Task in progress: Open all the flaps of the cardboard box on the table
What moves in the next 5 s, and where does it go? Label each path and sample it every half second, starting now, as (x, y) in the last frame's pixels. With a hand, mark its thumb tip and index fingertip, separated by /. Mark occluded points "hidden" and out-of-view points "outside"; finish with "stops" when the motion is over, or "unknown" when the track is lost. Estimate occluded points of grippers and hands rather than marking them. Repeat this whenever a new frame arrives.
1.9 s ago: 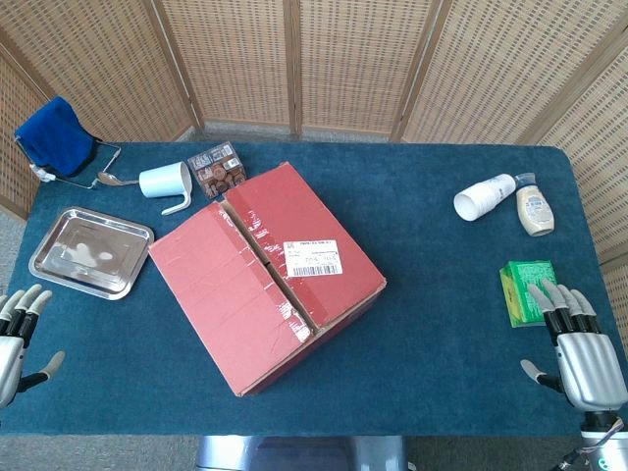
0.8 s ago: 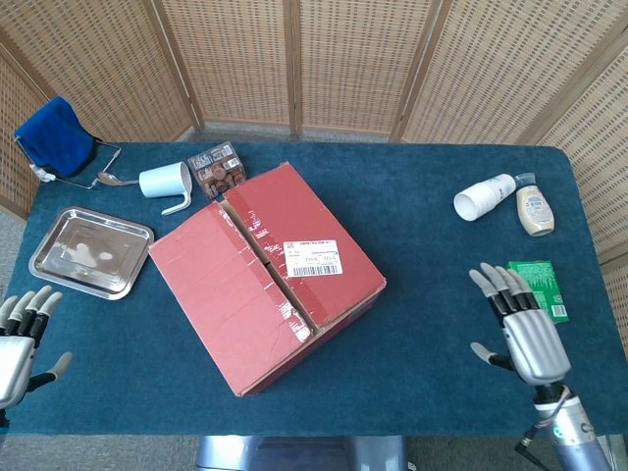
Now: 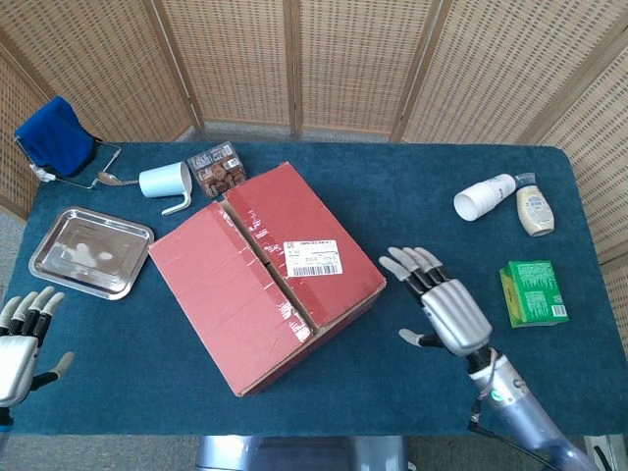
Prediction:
right robot hand: (400, 332)/(381, 259) (371, 334)/(346, 263) (350, 324)/(327, 252) (344, 315)/(325, 241) (341, 308)/(327, 233) (345, 298)/(337, 221) (364, 285)/(360, 203) (382, 261)/(381, 186) (392, 253)/(384, 185) (394, 258)/(379, 195) (419, 279)/(407, 210)

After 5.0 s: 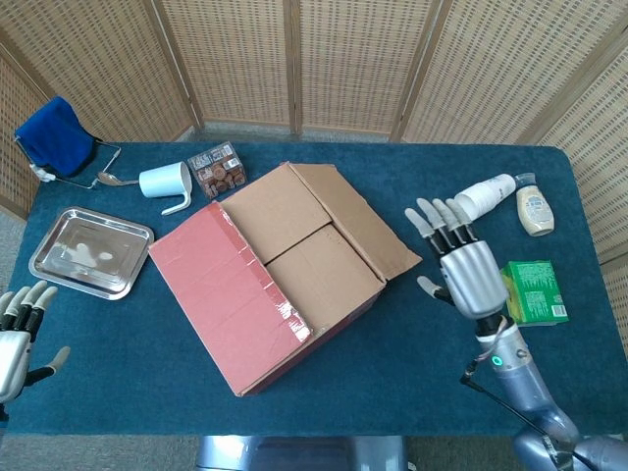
left robot hand: (68, 348)/(55, 288) (63, 347)/(48, 287) (75, 326)/(68, 262) (118, 295)/(127, 233) (182, 268)/(201, 209) (238, 255)/(256, 205) (269, 239)/(271, 208) (284, 242)/(276, 220) (286, 245)/(274, 224) (279, 249)/(266, 230) (263, 250)/(250, 233)
right robot hand: (419, 279)/(407, 210) (482, 315)/(477, 243) (511, 335)/(522, 262) (523, 344)/(541, 270) (520, 345)/(538, 271) (518, 345)/(536, 272) (517, 347)/(536, 273) (515, 348)/(533, 275) (514, 348)/(533, 275) (513, 348)/(532, 275) (511, 347)/(526, 275)

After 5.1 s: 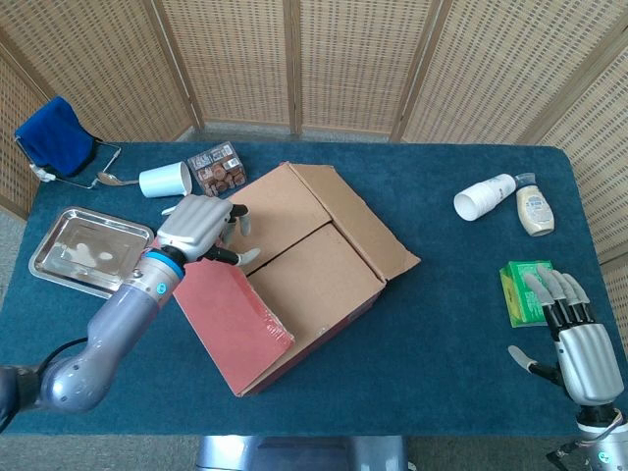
left robot hand: (259, 250)/(246, 234) (235, 270)/(224, 254) (185, 291)/(174, 275) (168, 299)/(161, 278) (179, 296)/(178, 262) (234, 315)/(243, 277) (263, 317)/(277, 280) (267, 313)/(282, 284) (252, 301)/(270, 271) (225, 284)/(245, 249) (185, 263)/(201, 216)
right robot hand: (510, 347)/(525, 275) (498, 352)/(505, 280) (497, 352)/(507, 280) stops

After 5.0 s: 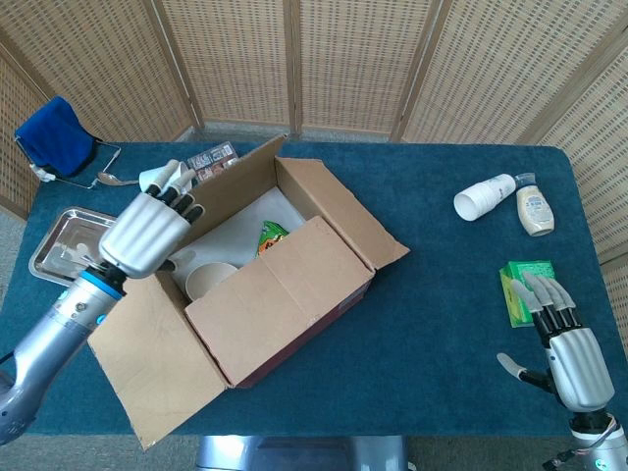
left robot hand: (185, 263)/(201, 216) (118, 234)/(115, 183) (119, 245)/(111, 198) (172, 245)/(184, 205) (218, 255)/(241, 200) (234, 256)/(256, 201) (239, 261)/(257, 203) (259, 266)/(260, 202) (267, 263)/(266, 196) (289, 280)/(296, 201) (314, 294)/(323, 218)
right robot hand: (498, 355)/(512, 281) (496, 356)/(506, 284) (491, 357)/(500, 285) (489, 358)/(499, 284) (488, 357)/(498, 283) (486, 356)/(496, 283) (484, 357)/(494, 285) stops

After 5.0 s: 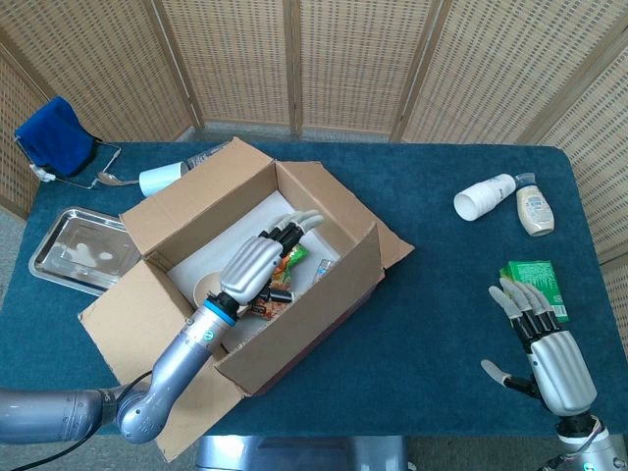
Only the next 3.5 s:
left robot hand: (314, 294)/(323, 218) (337, 311)/(344, 243) (350, 332)/(362, 266) (338, 323)/(348, 257) (269, 283)/(273, 214) (152, 261)/(147, 188) (27, 304)/(11, 234) (3, 353)/(0, 289)
right robot hand: (483, 361)/(491, 287) (483, 363)/(490, 289) (484, 364)/(491, 289) (484, 364)/(492, 290) (485, 364)/(494, 290) (485, 364)/(493, 291) (488, 363)/(496, 289) (502, 354)/(510, 282)

